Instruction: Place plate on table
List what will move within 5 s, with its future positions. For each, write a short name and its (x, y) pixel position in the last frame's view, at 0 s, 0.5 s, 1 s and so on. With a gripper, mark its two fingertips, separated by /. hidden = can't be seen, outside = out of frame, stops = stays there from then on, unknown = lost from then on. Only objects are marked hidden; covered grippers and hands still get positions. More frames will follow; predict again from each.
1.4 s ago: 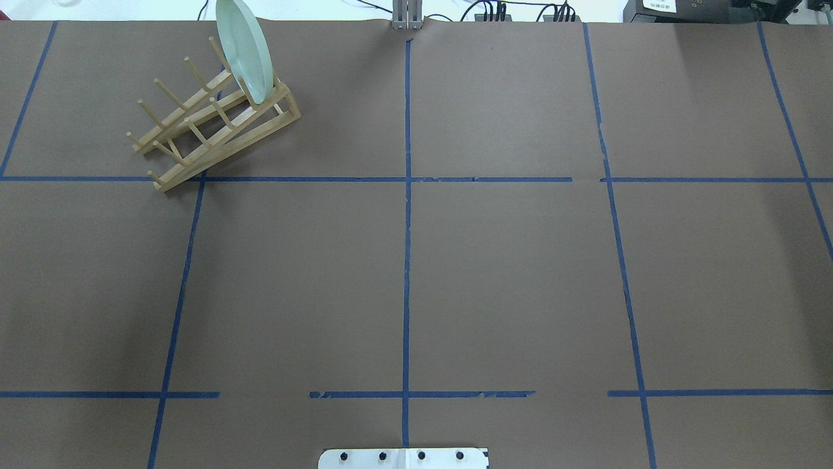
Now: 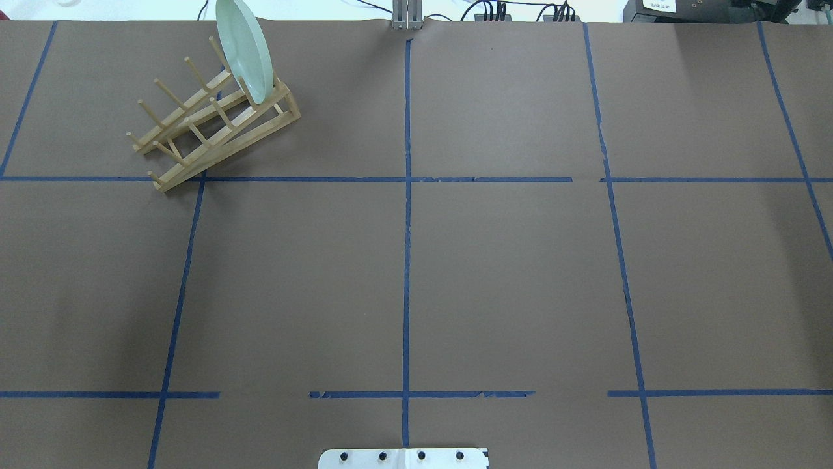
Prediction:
pale green plate: (245, 48) (245, 48) (245, 48) (245, 48) (245, 48) (245, 48) (245, 48) (238, 28) (230, 2) (233, 25) (265, 152)
robot's left gripper: outside outside (110, 13)/outside outside (220, 13)/outside (228, 15)/outside (235, 17)/outside outside outside outside (306, 74)/(307, 73)

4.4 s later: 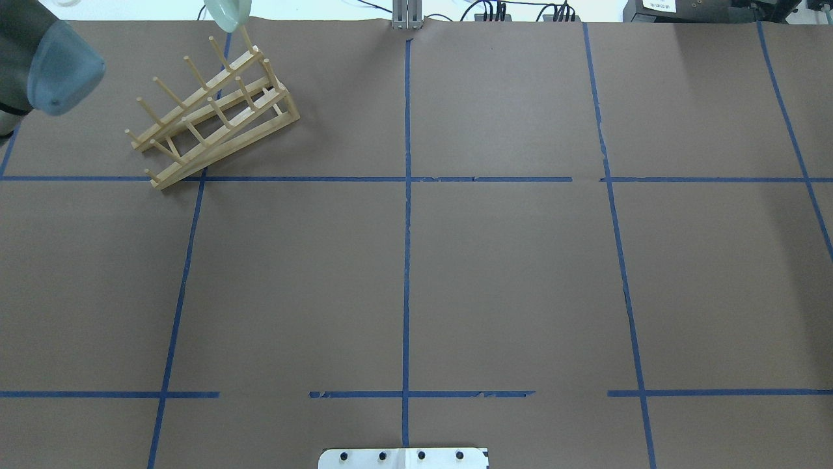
pale green plate: (226, 0) (258, 127) (288, 246) (291, 281) (294, 310) stops
robot's left gripper: outside (295, 32)/(296, 30) (328, 205)/(329, 205) (332, 268)/(333, 267) (282, 225)/(315, 210) (83, 71)/(151, 68) outside outside outside outside outside

